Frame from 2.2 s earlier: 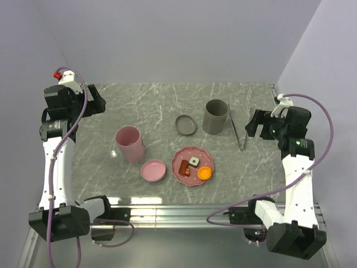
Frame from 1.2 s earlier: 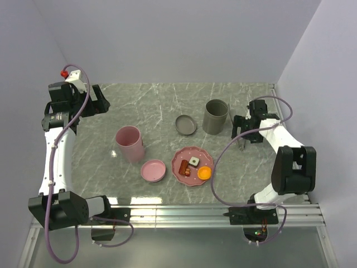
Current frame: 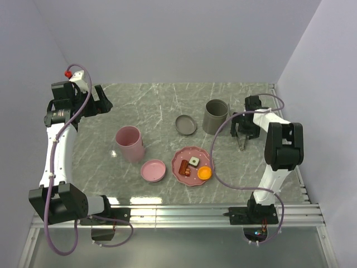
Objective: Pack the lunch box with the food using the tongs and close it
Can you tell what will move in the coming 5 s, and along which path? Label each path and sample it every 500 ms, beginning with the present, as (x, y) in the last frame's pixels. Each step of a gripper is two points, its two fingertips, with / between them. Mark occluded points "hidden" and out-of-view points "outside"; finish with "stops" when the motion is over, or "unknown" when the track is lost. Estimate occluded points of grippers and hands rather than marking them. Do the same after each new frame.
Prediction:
metal tongs: (241, 126) (241, 126) (242, 125) (248, 120) (255, 110) (248, 119) (234, 146) (224, 156) (221, 158) (219, 159) (218, 160)
robot's left gripper: (93, 108)/(112, 104) (93, 108)/(112, 104) (93, 108)/(112, 104) (95, 108)/(113, 105) (101, 104)/(118, 105) (104, 103)/(120, 106) (105, 104)/(122, 107) stops
robot's right gripper: (233, 136)/(249, 138) (234, 131)/(250, 133) (236, 130)/(248, 132) (247, 124)/(258, 125) (254, 115)/(265, 114) (248, 122)/(258, 117) (230, 157)/(236, 149) (224, 163)/(230, 153) (222, 166)/(226, 155) (219, 167)/(223, 156) (219, 166)/(222, 159)

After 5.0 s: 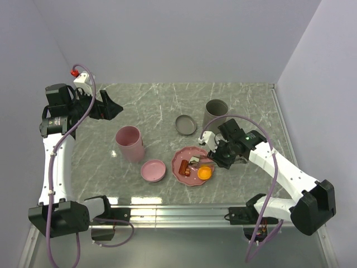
metal tongs: (218, 160) (215, 150) (196, 131) (173, 123) (164, 127) (160, 130) (181, 136) (215, 150) (228, 160) (229, 160) (231, 161)
white sushi roll piece: (194, 161) (190, 149) (167, 130) (143, 127) (134, 137) (128, 145) hidden hidden hidden hidden hidden
robot's left gripper: (107, 105)/(122, 107) (107, 105)/(122, 107) (107, 105)/(122, 105) (99, 103)/(111, 99) stops
robot's right gripper: (219, 166)/(222, 159) (218, 160)/(221, 154) (200, 127)/(203, 119) (167, 136)/(169, 129) (157, 134)/(159, 126) (154, 138)/(158, 126) (182, 142)/(186, 130) (218, 158)/(223, 148) (229, 167)/(234, 161) (230, 166)/(234, 161) (232, 169)/(237, 164)

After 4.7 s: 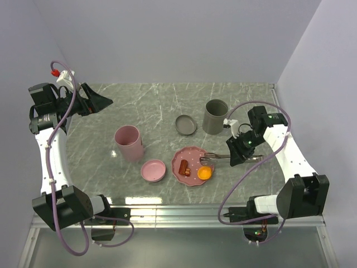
metal tongs: (230, 159) (232, 162) (232, 165) (232, 165) (232, 161) (215, 138) (185, 123) (161, 123) (154, 127) (166, 126) (201, 146)
round orange food piece: (204, 173) (204, 173) (204, 173) (204, 172) (203, 167) (182, 140) (151, 124) (130, 128) (130, 140) (132, 145) (132, 145)
robot's right gripper: (231, 165)/(235, 160) (233, 169)/(237, 165) (233, 170)/(237, 166) (233, 171)/(236, 168) (233, 169)/(235, 167) (223, 142)/(225, 140) (182, 124)/(183, 121) (160, 128)/(162, 126) (155, 134)/(158, 129) (161, 135)/(166, 127) (204, 147)/(209, 137)

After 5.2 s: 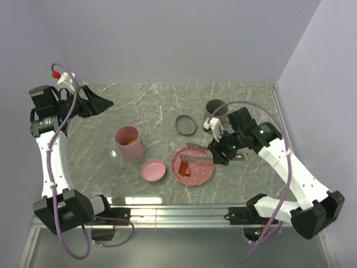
metal tongs: (215, 155) (223, 168) (221, 168) (214, 169) (212, 169) (214, 169) (216, 163) (222, 142) (237, 117) (240, 115) (236, 120)
small orange-brown fried piece: (187, 172) (187, 172) (187, 172) (187, 172) (188, 172) (188, 171) (189, 162) (194, 137) (212, 109) (216, 114) hidden
robot's right gripper: (214, 162)/(219, 152) (224, 176)/(227, 166) (222, 175)/(225, 164) (216, 176)/(217, 166) (213, 175)/(215, 166) (215, 174)/(216, 167) (216, 168)/(217, 162) (220, 146)/(223, 141) (235, 121)/(240, 118) (236, 119)/(244, 116) (232, 126)/(240, 120)

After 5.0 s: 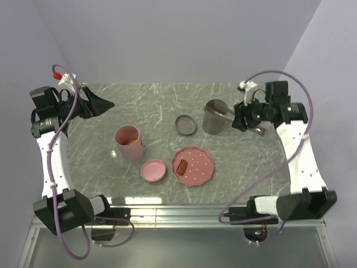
metal tongs: (236, 120) (220, 161) (217, 165) (215, 164) (210, 160) (204, 155) (204, 156) (205, 159) (206, 162) (205, 164) (204, 164)
robot's right gripper: (232, 126)/(240, 120) (219, 169)/(224, 160) (216, 171)/(220, 165) (215, 170)/(218, 165) (210, 165)/(213, 161) (204, 160)/(207, 156) (204, 160)/(210, 153) (204, 167)/(210, 162) (204, 169)/(210, 166) (205, 168)/(211, 166) (204, 170)/(208, 168)

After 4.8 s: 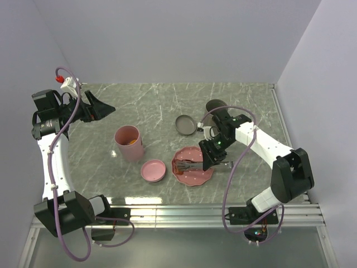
metal tongs: (204, 165) (203, 163) (202, 164) (200, 165) (199, 165) (198, 165) (201, 163) (211, 150) (224, 119) (232, 102) (233, 107)
red-brown meat slab: (179, 167) (179, 168) (178, 169) (178, 169) (178, 169) (180, 168) (183, 168) (190, 150) (203, 114) (213, 96) (217, 103)
robot's right gripper: (204, 170)/(209, 167) (202, 168)/(207, 166) (200, 168)/(207, 165) (200, 171)/(206, 166) (198, 171)/(204, 166) (198, 170)/(203, 166) (202, 168)/(206, 164) (207, 163)/(211, 160) (222, 124)/(227, 122) (232, 105)/(237, 103) (231, 112)/(237, 111)

